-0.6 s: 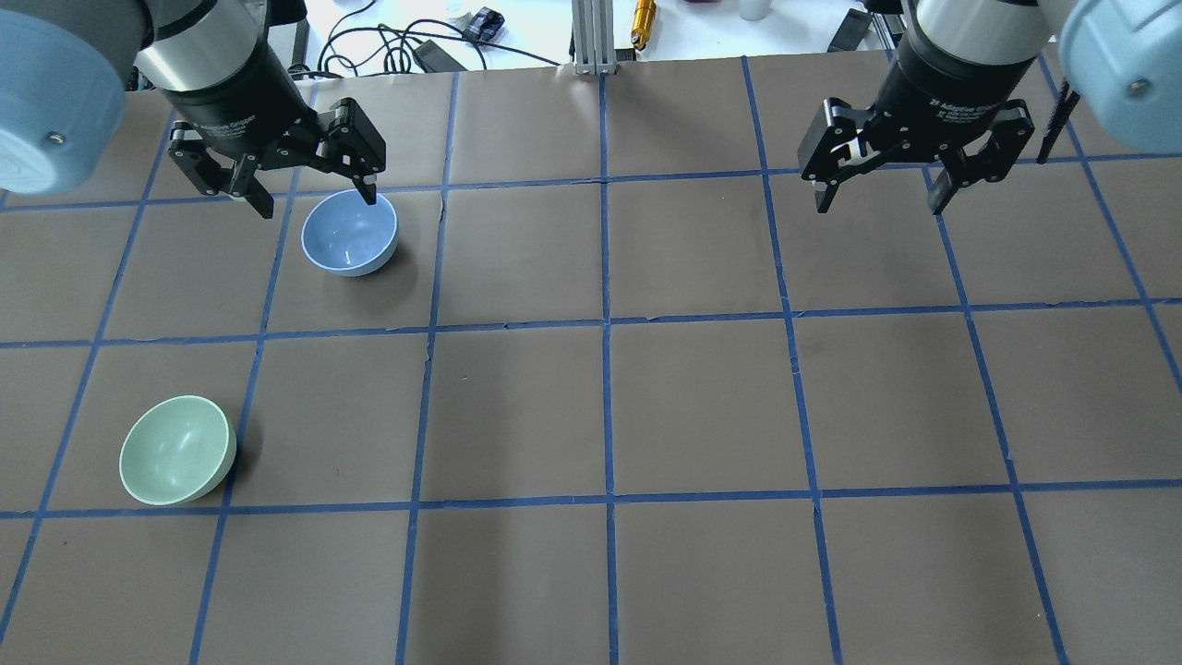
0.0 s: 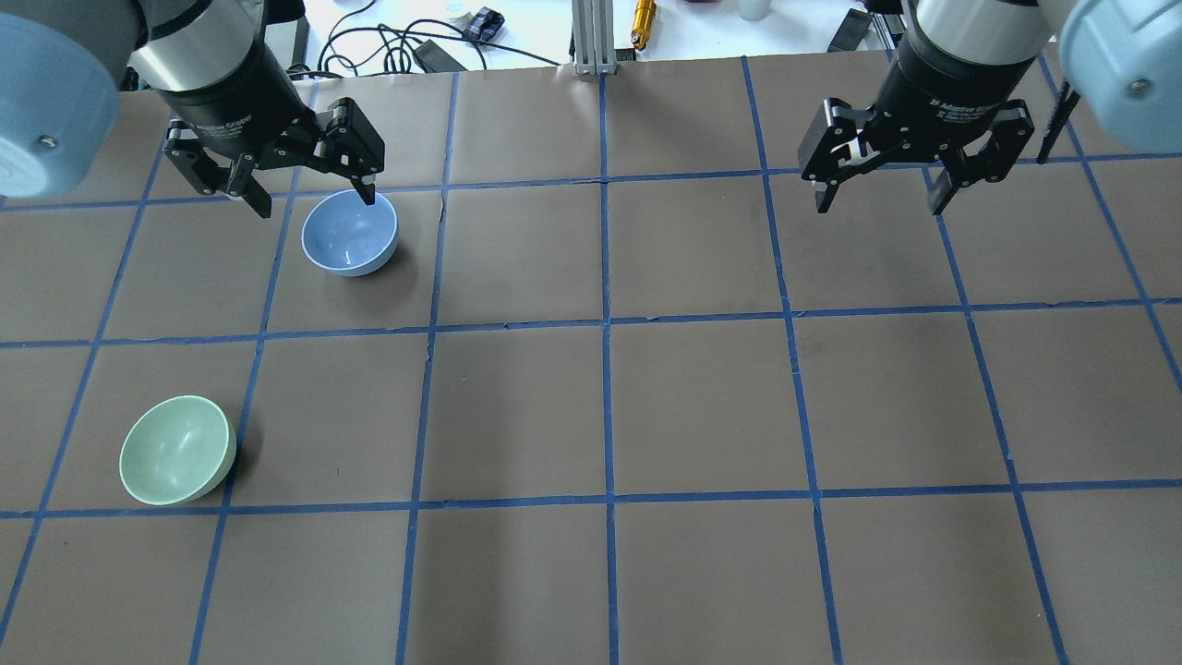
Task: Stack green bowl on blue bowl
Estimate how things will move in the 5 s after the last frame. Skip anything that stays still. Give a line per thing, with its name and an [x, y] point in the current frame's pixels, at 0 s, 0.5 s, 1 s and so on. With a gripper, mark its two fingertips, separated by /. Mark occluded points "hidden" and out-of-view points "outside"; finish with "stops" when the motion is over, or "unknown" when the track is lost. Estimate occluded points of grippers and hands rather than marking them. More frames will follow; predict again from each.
green bowl: [177, 451] [177, 451] [177, 451] [177, 451] [177, 451] [177, 451] [177, 451] [176, 445] [180, 406] [220, 295] [300, 214]
robot's left gripper: [274, 210]/[368, 198] [271, 208]/[365, 196] [260, 206]/[354, 197] [177, 247]/[263, 239] [85, 319]/[161, 312] [67, 403]/[134, 402] [101, 459]/[162, 454] [135, 465]/[153, 463] [128, 424]/[131, 424] [173, 304]/[176, 303] [258, 231]/[260, 230]

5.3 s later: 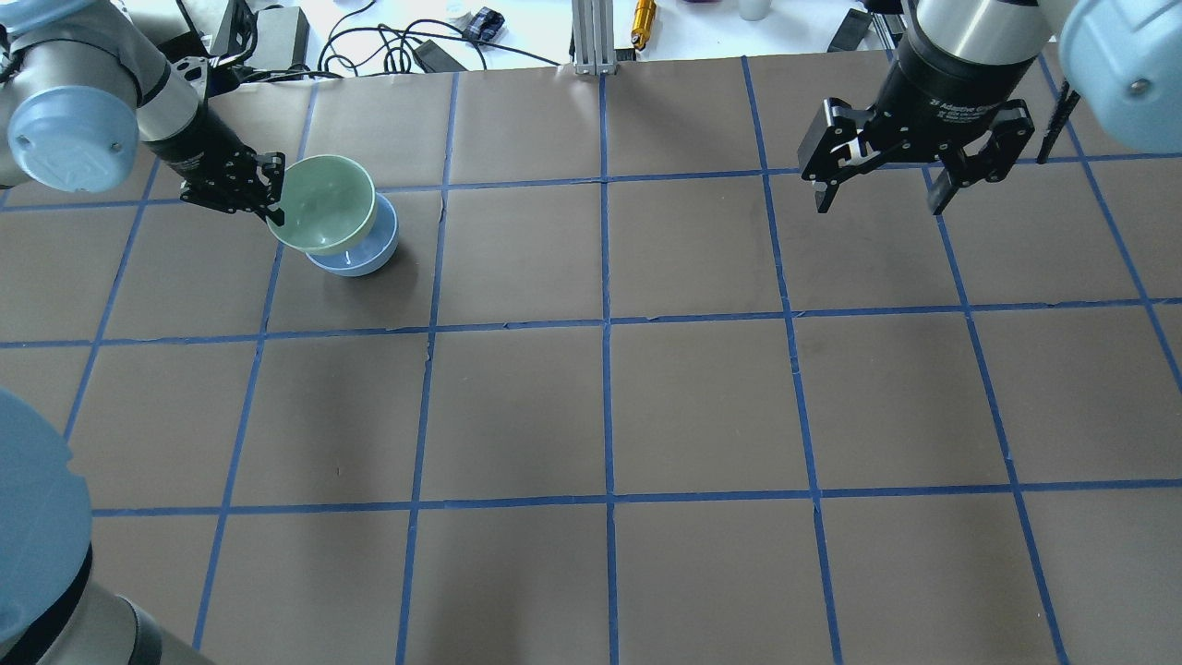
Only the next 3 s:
green bowl: [321, 205] [335, 208] [344, 217] stops
robot's left gripper: [285, 218]/[287, 218] [299, 219]/[301, 219] [300, 228]/[304, 228] [289, 227]/[309, 223] [273, 197]/[340, 189] [283, 192]/[370, 185] [263, 233]/[359, 228]

